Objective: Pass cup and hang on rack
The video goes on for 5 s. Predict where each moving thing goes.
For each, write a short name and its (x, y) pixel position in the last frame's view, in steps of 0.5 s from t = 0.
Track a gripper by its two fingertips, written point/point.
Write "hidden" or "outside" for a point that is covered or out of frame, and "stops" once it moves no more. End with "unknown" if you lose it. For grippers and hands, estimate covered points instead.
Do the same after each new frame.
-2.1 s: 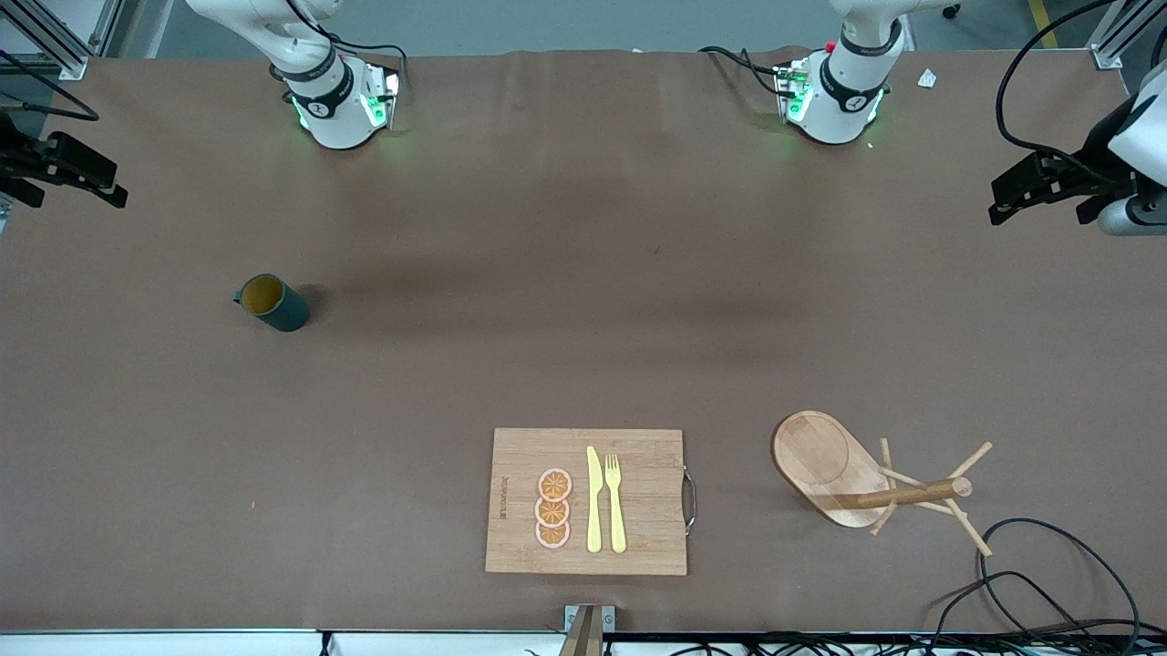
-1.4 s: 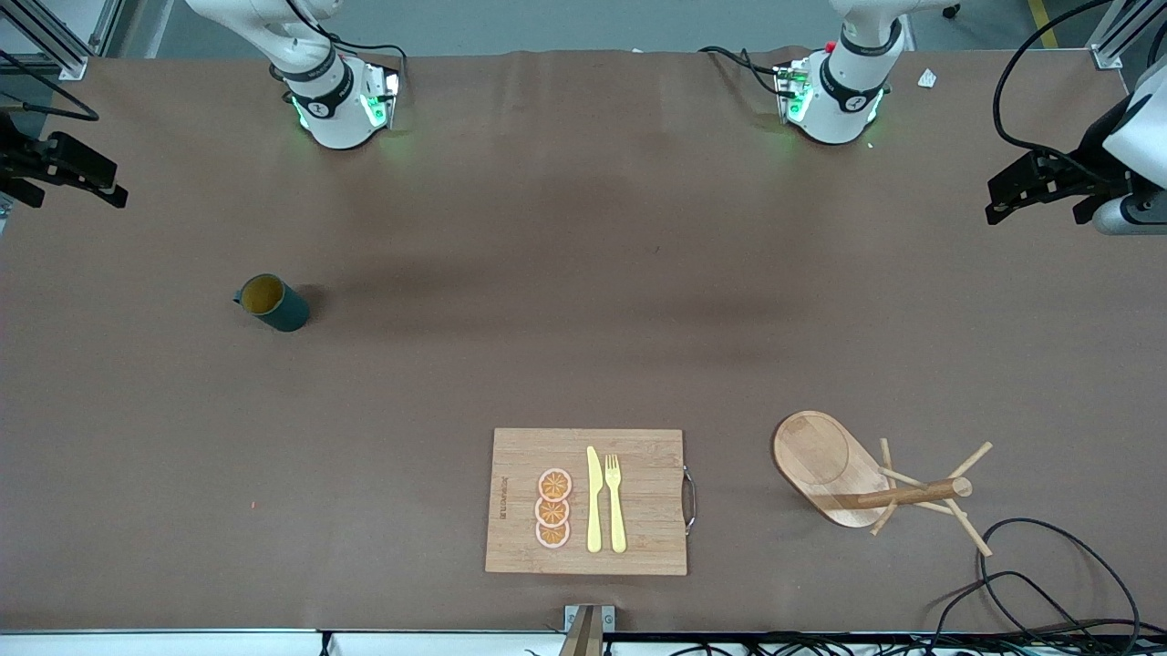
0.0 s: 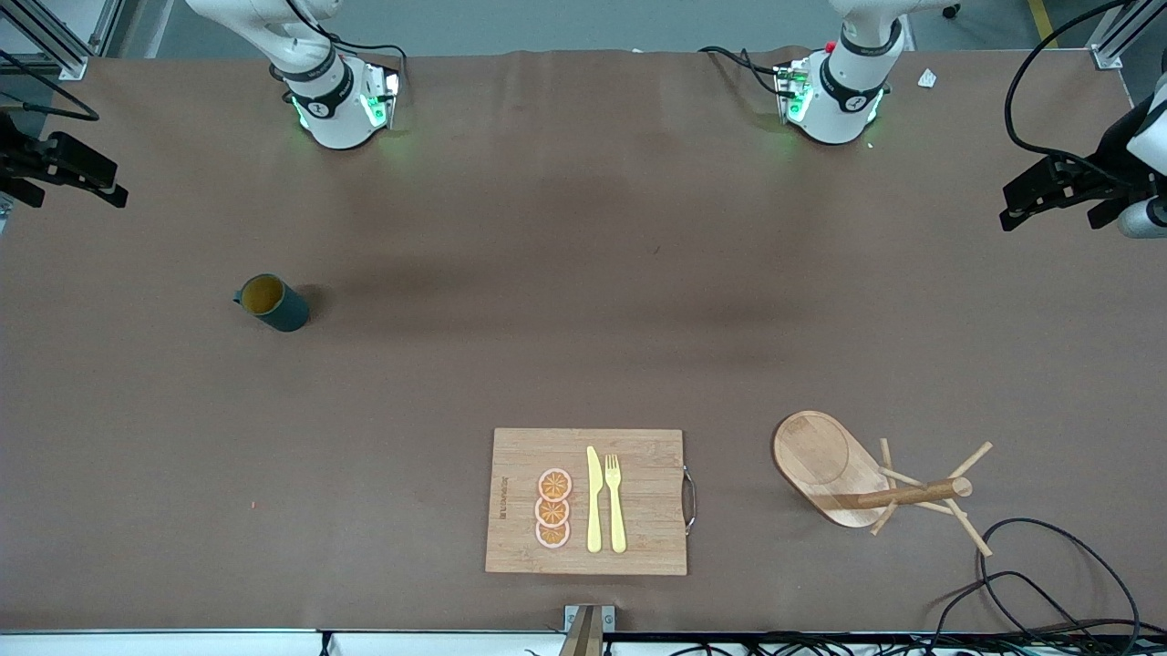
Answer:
dark teal mug: (274, 302) (274, 302) (274, 302) (274, 302) (274, 302) (274, 302) (276, 299) (315, 288) (403, 275) (469, 274) (527, 277)
robot's right gripper: (45, 200)/(122, 200) (44, 201)/(122, 201) (98, 278)/(166, 277) (146, 356)/(201, 330) (203, 348)/(245, 318) (225, 330)/(262, 300) (244, 317)/(257, 305) (258, 300)/(260, 299) (363, 280)/(365, 279) (473, 266)/(475, 265) (540, 272)/(542, 272)

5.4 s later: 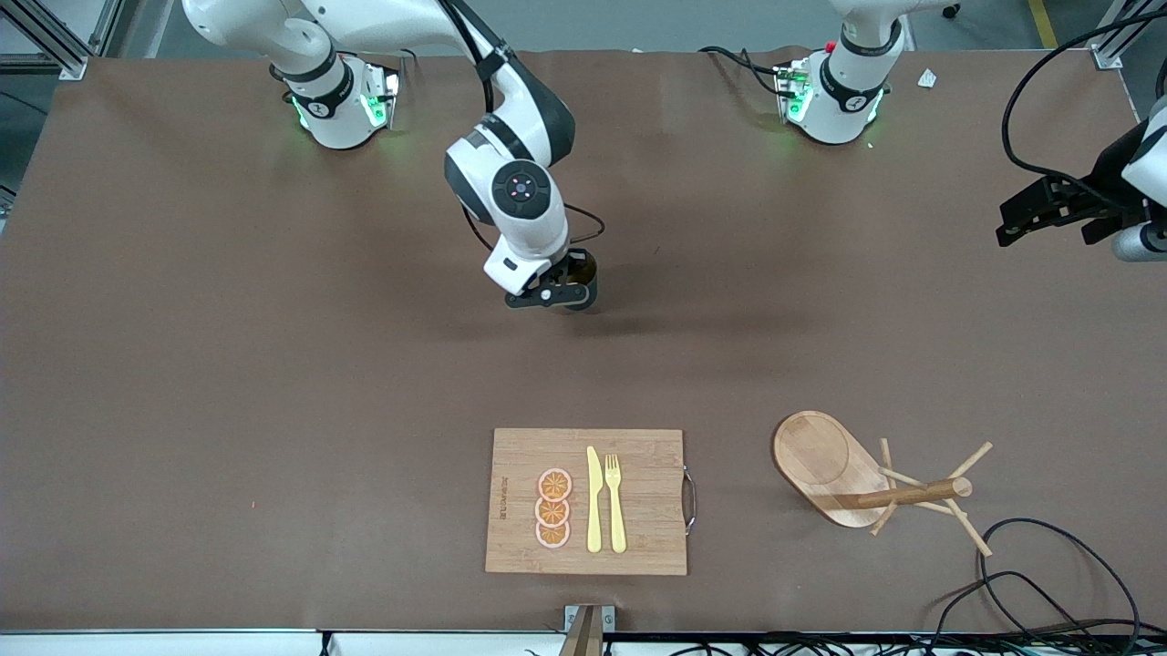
robot's left gripper: (1002, 240)/(1081, 238) (970, 248)/(1046, 248) (920, 248)/(998, 250) (808, 245)/(881, 238) (678, 268)/(740, 251) (599, 296)/(651, 271) (550, 300)/(593, 270) (531, 277)/(565, 245) (536, 279)/(564, 247) (543, 287)/(567, 257) (551, 289)/(569, 266)
robot's right gripper: (552, 276)/(554, 275) (560, 279)/(564, 278) (541, 286)/(578, 280) (468, 288)/(523, 279) (326, 302)/(385, 293) (189, 312)/(251, 303) (126, 294)/(196, 287) (81, 294)/(153, 290) (76, 293)/(146, 290) (69, 295)/(141, 292) (86, 285)/(161, 281)

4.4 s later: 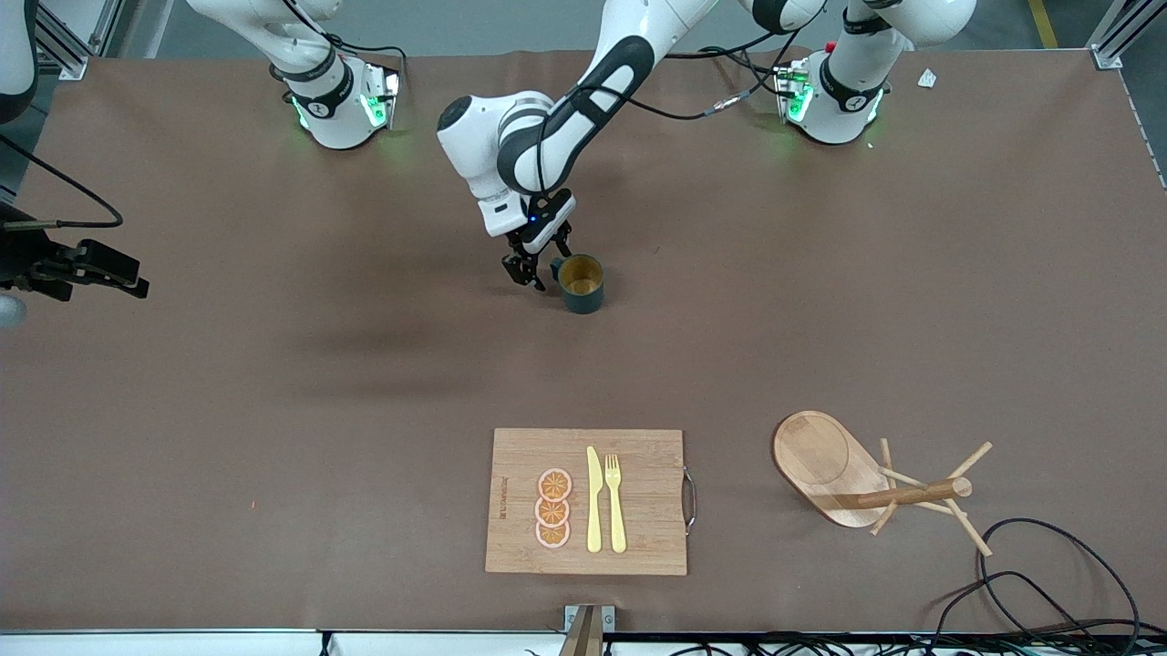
dark teal mug: (580, 284) (580, 285) (577, 291) (574, 297) (611, 323) (672, 361) (733, 400) (772, 420) (805, 434) (838, 449) (847, 455)
robot's left gripper: (542, 286)/(566, 256) (549, 289)/(569, 264) (556, 284)/(565, 273) (547, 285)/(554, 278) (558, 304)/(566, 295) (618, 335)/(625, 324) (699, 382)/(703, 369) (785, 421)/(786, 408) (822, 426)/(822, 414) (842, 432)/(841, 419) (846, 440)/(843, 427)
robot's right gripper: (71, 294)/(142, 291) (89, 294)/(164, 289) (86, 275)/(158, 277) (62, 237)/(139, 237) (70, 196)/(146, 195) (76, 201)/(150, 199) (69, 202)/(145, 198) (69, 202)/(145, 198) (67, 205)/(143, 201) (67, 204)/(144, 200) (77, 205)/(154, 199)

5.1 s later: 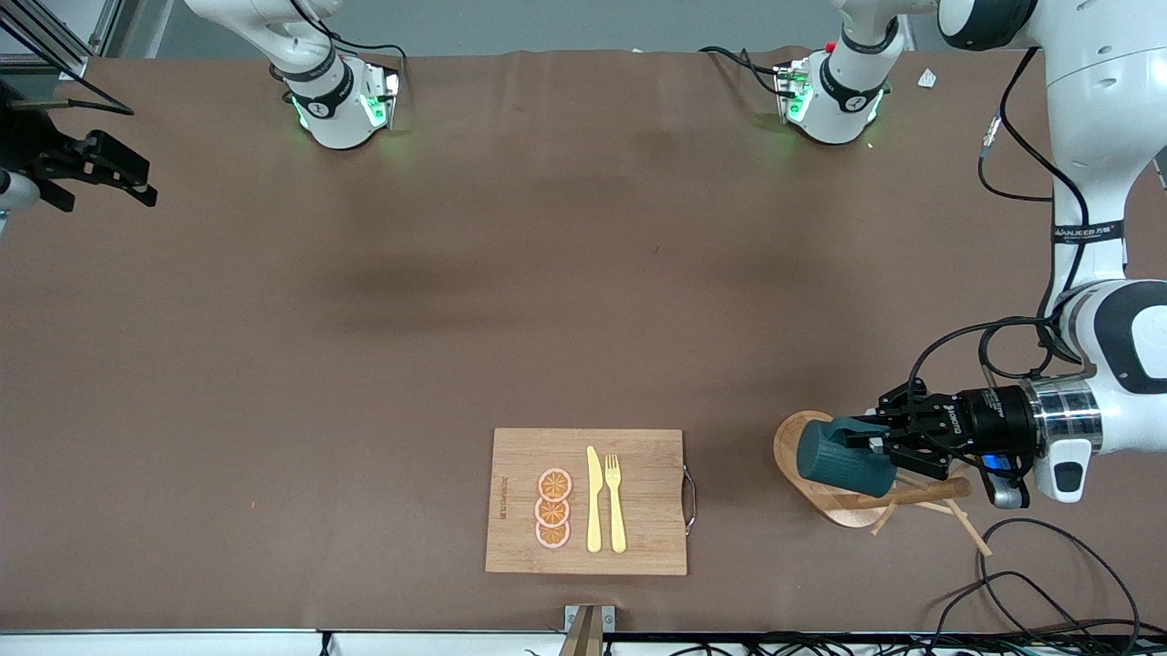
dark teal mug: (848, 456) (863, 456) (875, 463) (875, 459) (882, 459) (883, 460) (886, 461) (887, 461) (886, 467) (881, 479) (881, 476)
robot's left gripper: (847, 440)/(845, 428) (862, 442)/(860, 429) (880, 451)/(876, 438) (881, 447)/(877, 434) (889, 448)/(885, 435) (889, 448)/(885, 435) (893, 450)/(888, 437) (892, 451)/(888, 438) (894, 452)/(889, 438) (915, 465)/(897, 413) (908, 418)/(905, 368)
robot's right gripper: (75, 205)/(152, 200) (51, 204)/(131, 200) (56, 205)/(135, 201) (57, 205)/(135, 201) (57, 205)/(135, 201) (57, 201)/(134, 200) (68, 199)/(144, 198) (72, 199)/(148, 198) (62, 198)/(137, 198) (57, 202)/(133, 203) (53, 204)/(130, 203)

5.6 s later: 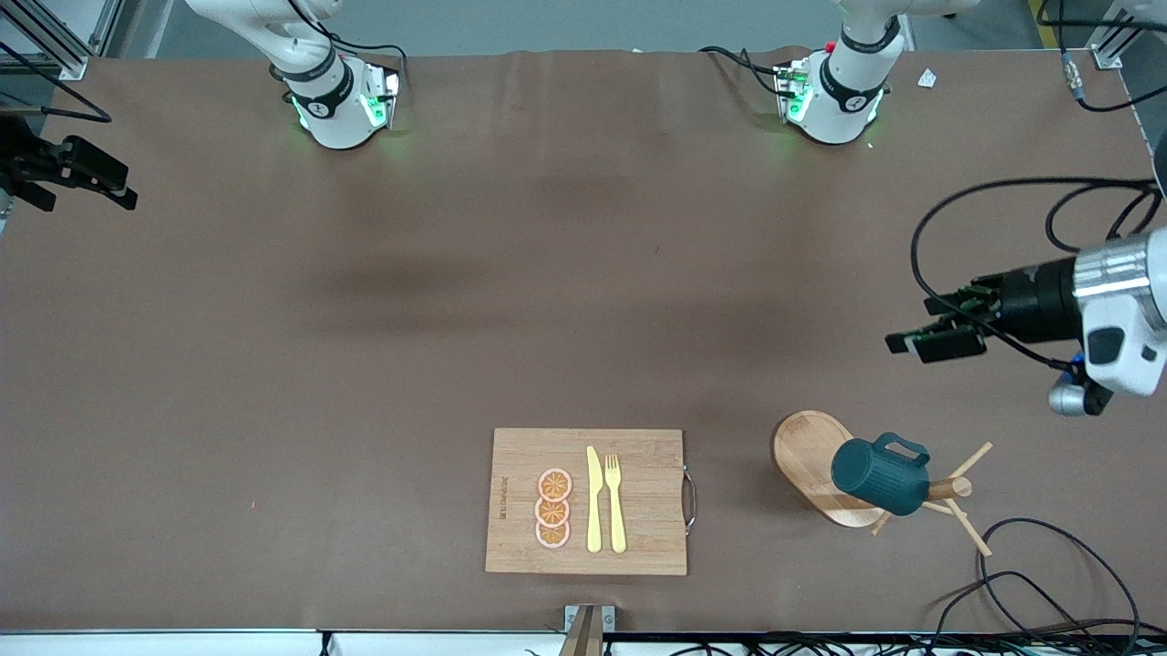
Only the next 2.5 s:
robot's left gripper: (890, 343)/(925, 308) (891, 303)/(950, 278) (933, 265)/(1004, 251) (980, 215)/(1060, 212) (950, 196)/(1028, 194) (966, 191)/(1044, 189)

